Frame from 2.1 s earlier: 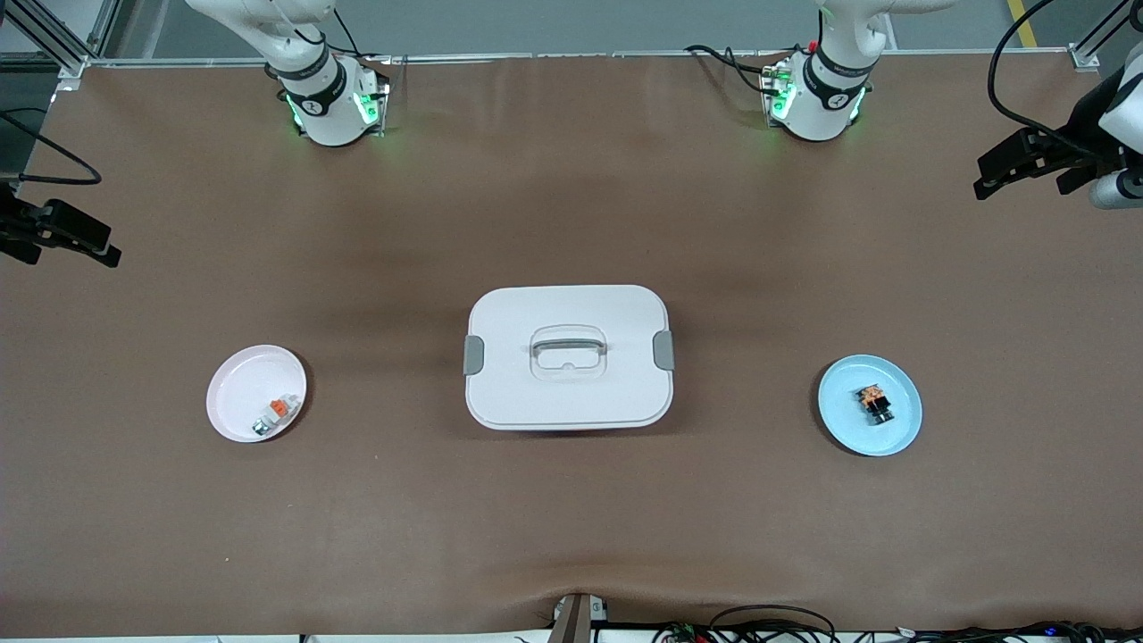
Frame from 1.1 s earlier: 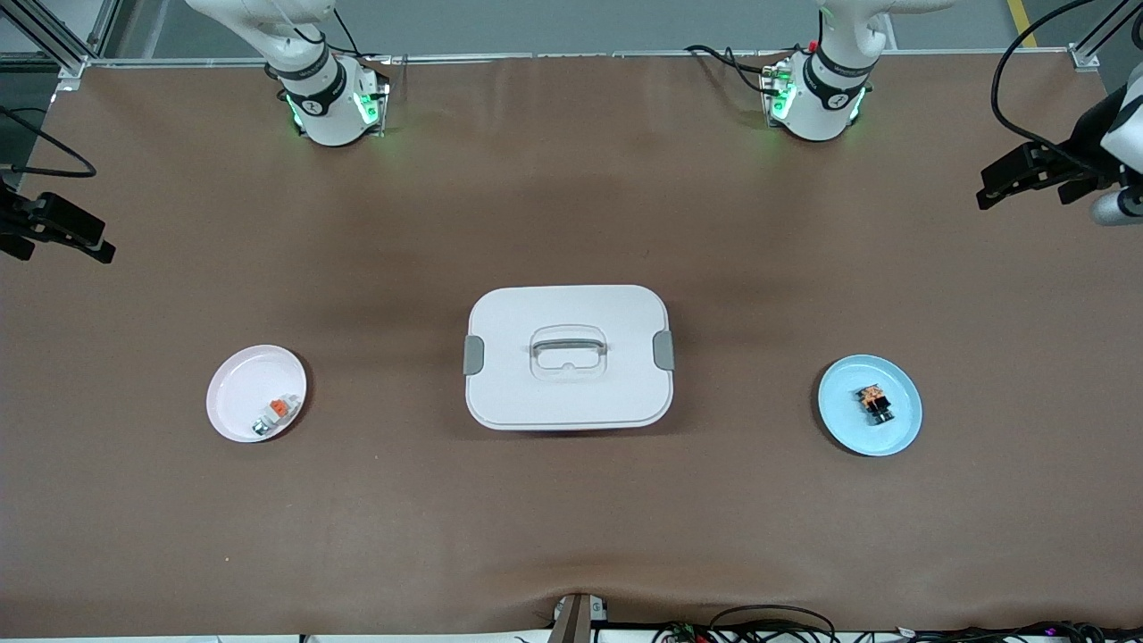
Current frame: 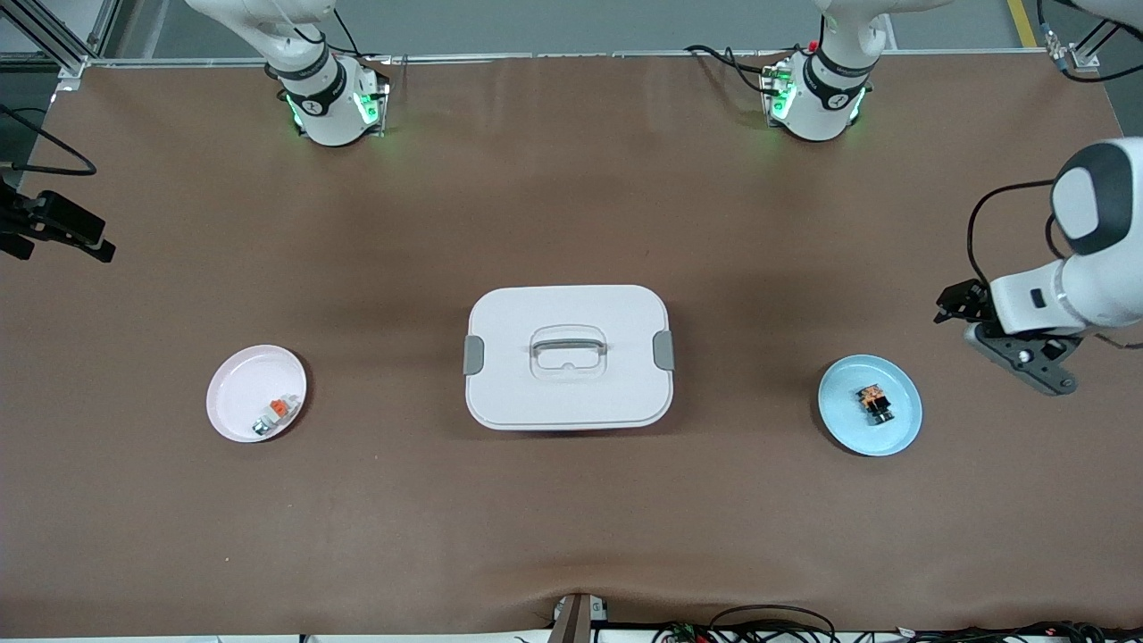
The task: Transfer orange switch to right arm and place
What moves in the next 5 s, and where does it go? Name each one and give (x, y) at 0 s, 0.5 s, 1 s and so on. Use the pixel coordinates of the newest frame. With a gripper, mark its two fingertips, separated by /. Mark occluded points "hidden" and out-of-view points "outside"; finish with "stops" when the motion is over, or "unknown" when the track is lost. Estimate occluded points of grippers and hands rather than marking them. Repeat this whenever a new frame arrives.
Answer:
orange and black switch: (875, 404) (875, 404) (875, 404) (875, 404) (875, 404) (875, 404) (875, 405) (873, 406) (868, 407) (800, 388) (717, 370)
robot's left gripper: (941, 318)/(995, 353) (922, 347)/(953, 395) (897, 360)/(923, 406) (884, 369)/(910, 413) (877, 374)/(903, 417) (872, 381)/(897, 424) (867, 384)/(892, 426) (868, 396)/(888, 428) (863, 392)/(882, 429) (794, 370)/(810, 413) (715, 351)/(732, 396)

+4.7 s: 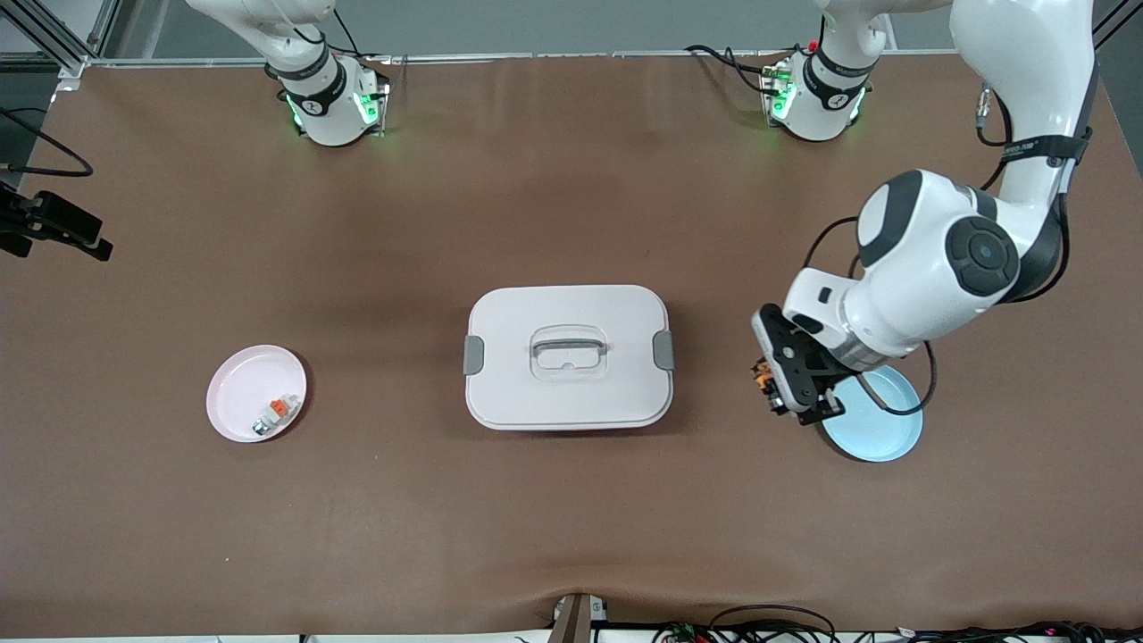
orange and black switch: (770, 384) (682, 361) (616, 331) (550, 302) (530, 285) (530, 284) (530, 283) (529, 283) (532, 286) stops
robot's left gripper: (764, 366)/(782, 410) (680, 339)/(694, 385) (590, 317)/(598, 361) (542, 288)/(546, 332) (526, 276)/(530, 319) (526, 276)/(530, 319) (525, 275)/(529, 319) (525, 274)/(529, 318) (525, 275)/(531, 320) (532, 282)/(539, 327) (532, 282)/(539, 327)
robot's right gripper: (31, 250)/(106, 254) (31, 251)/(106, 254) (62, 259)/(136, 259) (45, 257)/(120, 254) (96, 218)/(132, 239) (169, 213)/(187, 242) (249, 194)/(281, 207) (311, 209)/(354, 198) (364, 243)/(410, 227) (420, 284)/(464, 268) (455, 296)/(499, 280)

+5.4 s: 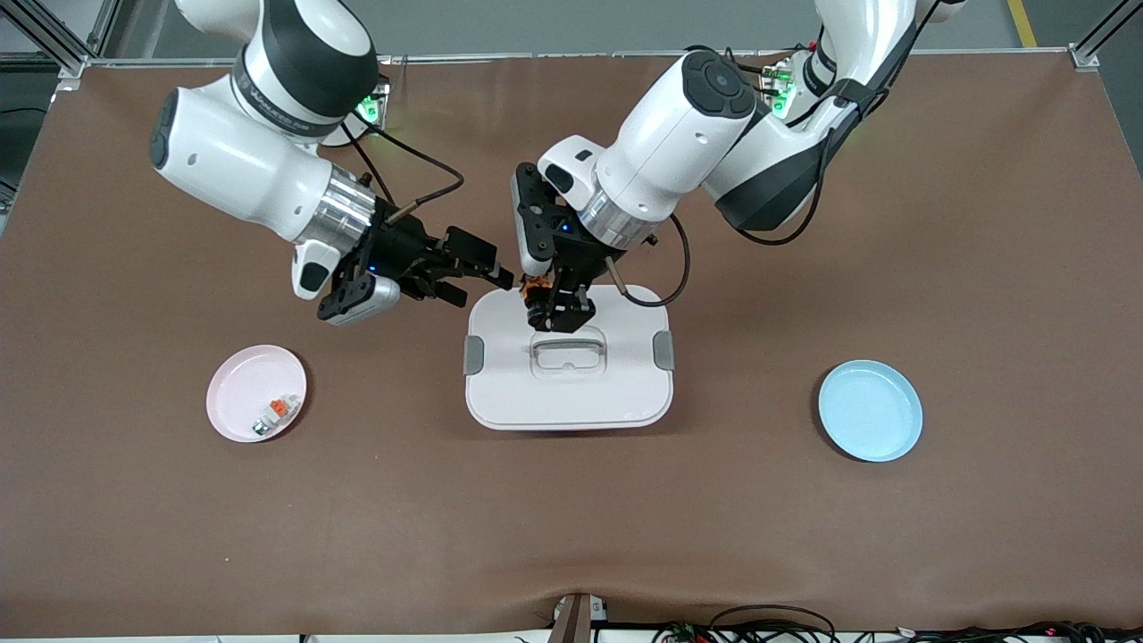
orange and black switch: (538, 291) (538, 291) (538, 291) (538, 291) (538, 291) (538, 293) (538, 297) (529, 304) (515, 315) (500, 325) (414, 333)
robot's left gripper: (532, 282)/(539, 327) (532, 282)/(539, 327) (532, 282)/(539, 327) (532, 282)/(539, 327) (532, 282)/(539, 327) (533, 283)/(540, 327) (533, 283)/(540, 327) (530, 271)/(543, 331) (536, 271)/(548, 331) (561, 251)/(576, 312) (611, 244)/(645, 306)
robot's right gripper: (467, 300)/(511, 284) (497, 314)/(541, 299) (503, 315)/(548, 299) (510, 316)/(555, 300) (517, 316)/(555, 303) (534, 314)/(554, 305) (534, 314)/(554, 305) (532, 318)/(551, 310) (529, 320)/(547, 312) (496, 329)/(517, 320) (415, 344)/(431, 326)

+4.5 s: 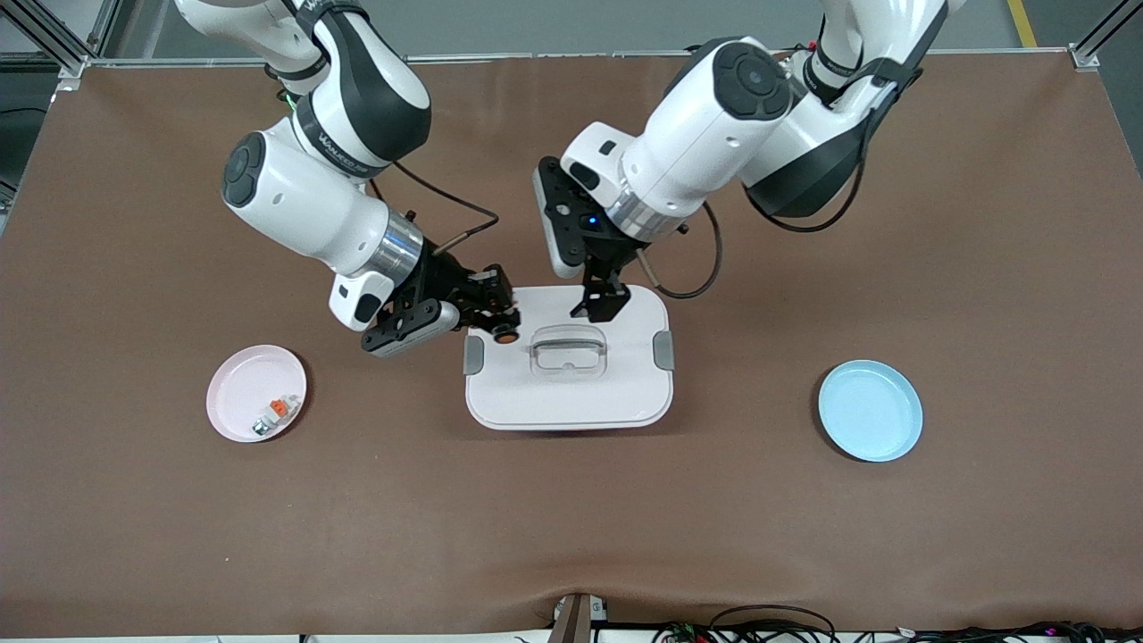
orange and black switch: (502, 325) (416, 333) (330, 341) (266, 339) (240, 335) (235, 344) (234, 359) (232, 373) (240, 381) stops
robot's left gripper: (560, 251)/(575, 313) (610, 245)/(643, 307) (653, 264)/(713, 306) (742, 292)/(811, 307) (896, 299)/(970, 294) (1000, 289)/(1080, 276) (1025, 269)/(1109, 254) (1034, 261)/(1115, 245) (1016, 242)/(1092, 227) (1014, 226)/(1092, 211) (1004, 225)/(1080, 211)
robot's right gripper: (498, 329)/(519, 320) (417, 344)/(434, 326) (312, 350)/(324, 328) (257, 350)/(266, 327) (231, 347)/(240, 326) (208, 354)/(217, 334) (208, 374)/(218, 355) (222, 387)/(232, 369) (236, 393)/(245, 375) stops

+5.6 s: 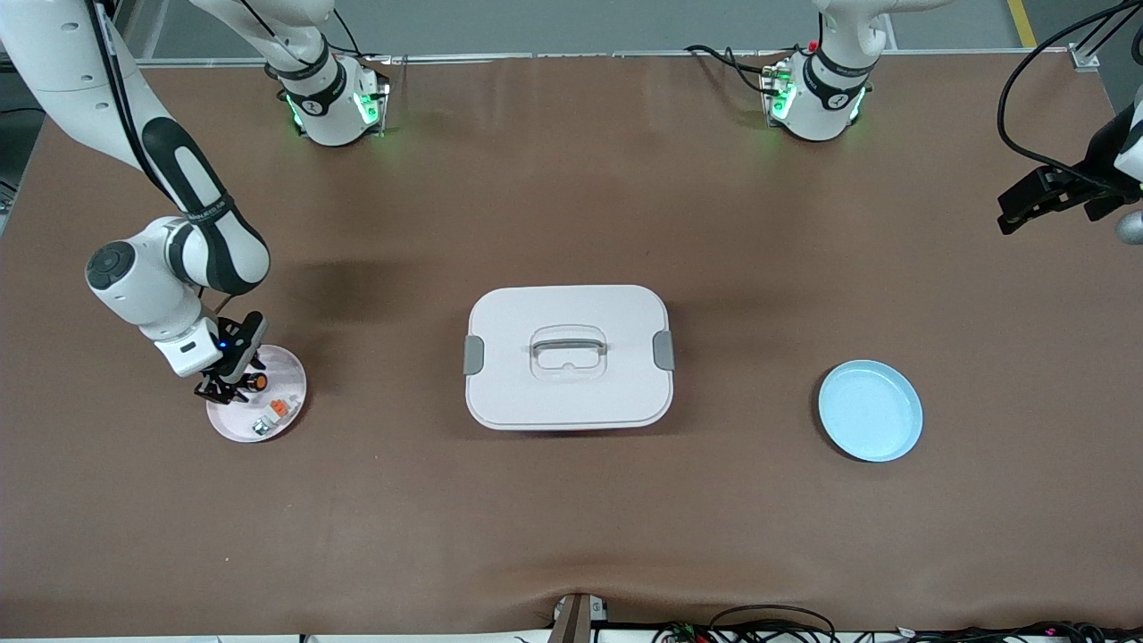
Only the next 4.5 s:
robot's left gripper: (1005, 228)/(1085, 215) (1005, 227)/(1086, 215) (1014, 223)/(1095, 210) (1013, 223)/(1094, 210) (1013, 223)/(1095, 210) (1020, 226)/(1102, 213) (1023, 227)/(1104, 213) (1034, 229)/(1115, 214) stops
robot's right gripper: (241, 399)/(256, 370) (237, 401)/(258, 359) (228, 393)/(252, 348) (185, 372)/(223, 335) (141, 349)/(188, 330) (96, 321)/(150, 318) (103, 310)/(163, 311) (80, 274)/(148, 272) (46, 247)/(118, 243) (42, 239)/(114, 236)

